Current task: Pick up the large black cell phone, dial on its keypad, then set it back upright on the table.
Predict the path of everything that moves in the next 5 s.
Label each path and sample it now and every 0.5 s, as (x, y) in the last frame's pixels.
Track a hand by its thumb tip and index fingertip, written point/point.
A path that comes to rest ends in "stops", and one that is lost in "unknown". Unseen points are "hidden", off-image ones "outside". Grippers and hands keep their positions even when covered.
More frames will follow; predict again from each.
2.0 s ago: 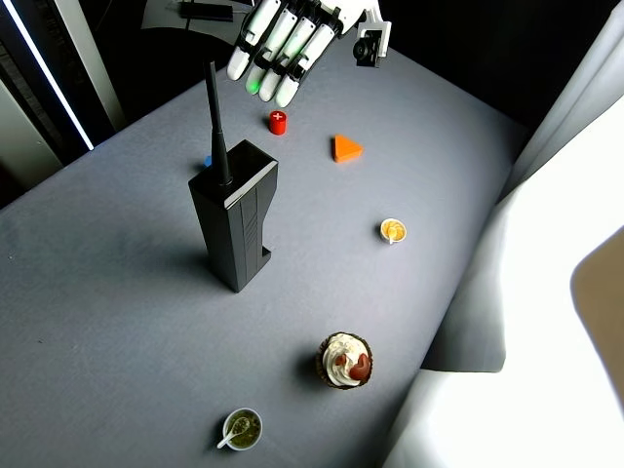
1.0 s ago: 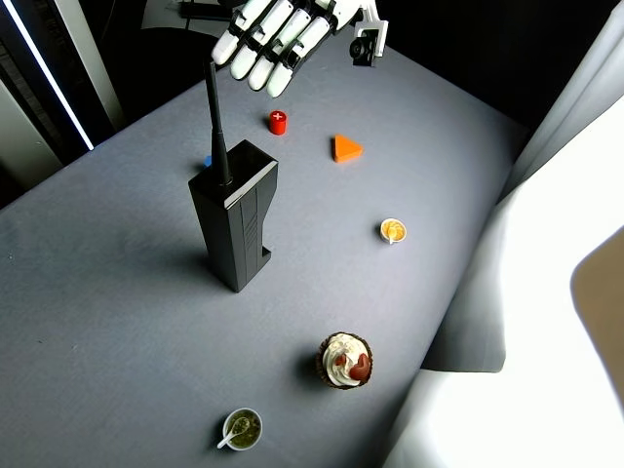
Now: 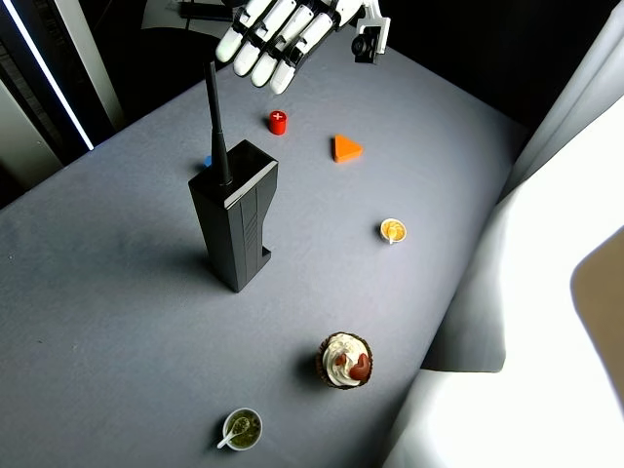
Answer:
left robot hand: outside (0, 268)/(21, 422) (8, 234)/(136, 411) (105, 211)/(188, 360) (149, 183)/(237, 318) (160, 151)/(253, 277) (173, 158)/(264, 272) (185, 158)/(280, 267) (190, 156)/(285, 262) (197, 160)/(290, 261) (209, 170)/(293, 257)
right robot hand: (230, 3)/(220, 59) (239, 14)/(241, 77) (253, 24)/(260, 88) (253, 22)/(260, 86) (253, 24)/(259, 85) stops

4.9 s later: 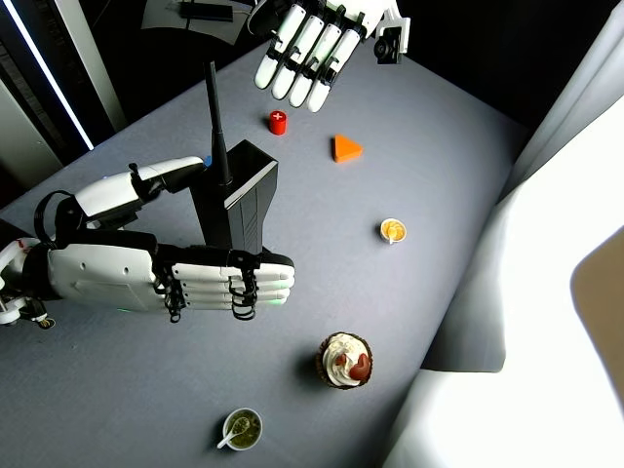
large black cell phone: (234, 208) (245, 213) (241, 210) (239, 189) (237, 169) (236, 150) (236, 142) stops
left robot hand: (207, 166)/(293, 264) (219, 188)/(290, 227) (216, 176)/(276, 207) (213, 154)/(278, 178) (209, 132)/(281, 153) (205, 109)/(284, 130) (204, 99)/(286, 120) (205, 98)/(286, 117) stops
right robot hand: (255, 28)/(260, 87) (255, 29)/(261, 88) (255, 29)/(260, 88) (255, 29)/(260, 87) (270, 42)/(269, 101) (294, 65)/(286, 124) (301, 75)/(287, 129) (297, 77)/(278, 120) (296, 85)/(274, 125) (300, 102)/(276, 151) (291, 108)/(262, 158)

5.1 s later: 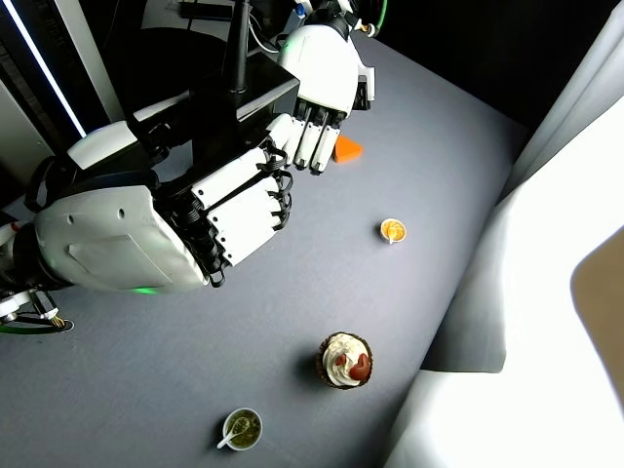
large black cell phone: (239, 139) (241, 141) (240, 145) (240, 145) (242, 147) (245, 145) (234, 168) (223, 190) (212, 210) (200, 229) (191, 245)
left robot hand: (208, 96)/(290, 116) (210, 97)/(293, 117) (208, 103)/(292, 121) (208, 103)/(293, 121) (210, 105)/(294, 123) (213, 104)/(297, 121) (200, 128)/(285, 146) (187, 151)/(273, 171) (171, 174)/(252, 198) (155, 198)/(232, 226) (142, 216)/(215, 247)
right robot hand: (289, 109)/(258, 159) (329, 90)/(319, 158) (312, 97)/(295, 168) (301, 107)/(278, 170) (290, 112)/(263, 170) (300, 68)/(289, 137) (261, 41)/(263, 119) (222, 15)/(237, 100) (231, 24)/(239, 97) (239, 33)/(241, 93) (245, 41)/(242, 91)

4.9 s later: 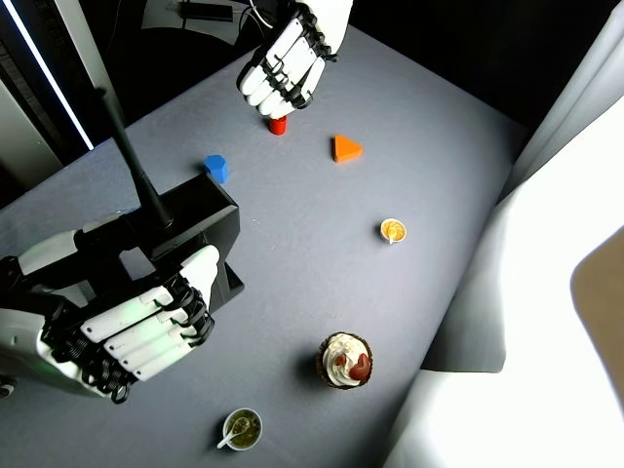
large black cell phone: (191, 245) (188, 244) (185, 243) (181, 240) (180, 238) (180, 239) (186, 244) (186, 250) (187, 253) (190, 255) (192, 257)
left robot hand: (142, 216)/(215, 248) (141, 216)/(213, 246) (139, 215)/(211, 244) (137, 214)/(206, 244) (137, 213)/(205, 242) (136, 212)/(203, 241) (140, 219)/(211, 247) (143, 220)/(217, 257) (113, 205)/(200, 283) (76, 188)/(178, 313) (37, 172)/(137, 331)

